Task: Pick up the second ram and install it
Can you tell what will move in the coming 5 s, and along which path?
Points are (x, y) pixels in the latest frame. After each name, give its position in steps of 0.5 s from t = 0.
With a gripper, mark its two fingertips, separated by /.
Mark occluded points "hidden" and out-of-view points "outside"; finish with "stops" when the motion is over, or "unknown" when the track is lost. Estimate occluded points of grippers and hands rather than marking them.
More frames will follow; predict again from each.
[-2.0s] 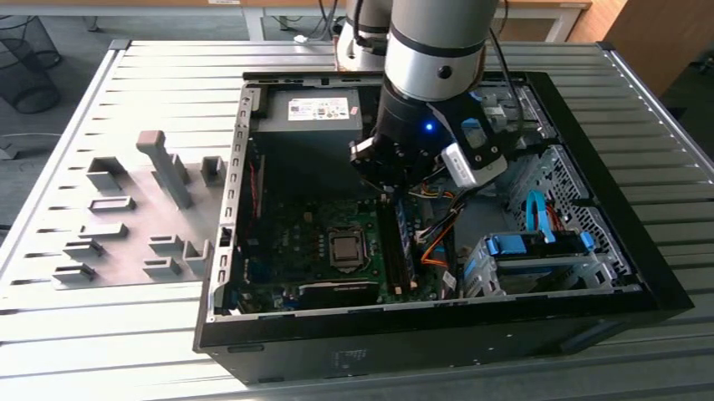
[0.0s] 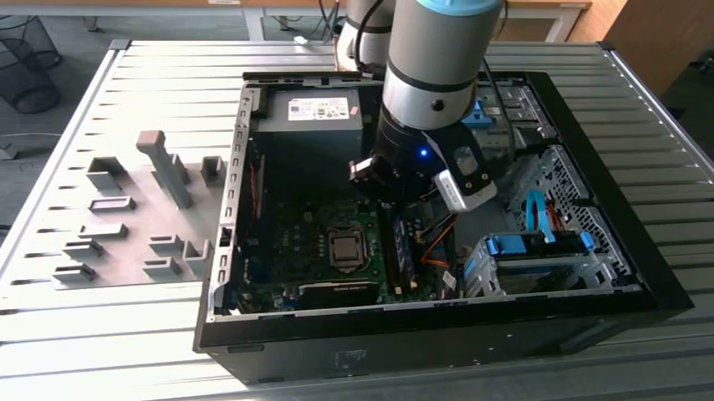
gripper: (396, 221)/(393, 221) (395, 226)/(392, 227) (394, 230)/(391, 230) (394, 231)/(391, 231) stops

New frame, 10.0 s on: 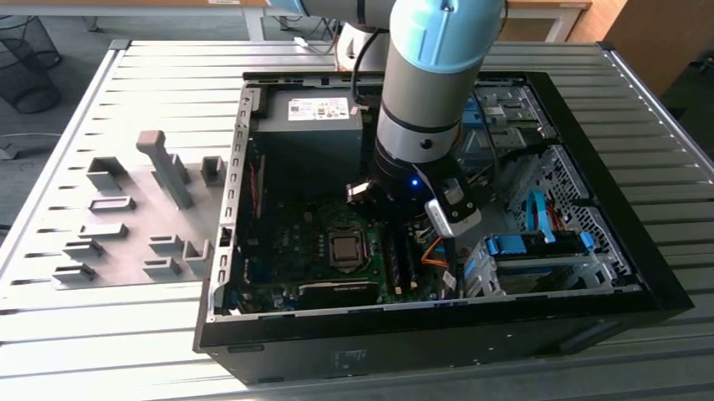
gripper: (394, 237)/(386, 237) (395, 231)/(387, 231) (395, 228)/(388, 228) (392, 229)/(392, 229) (391, 231)/(391, 231) (391, 233)/(391, 233) (390, 235)/(390, 235) (390, 234)/(390, 234) (392, 226)/(392, 226) stops

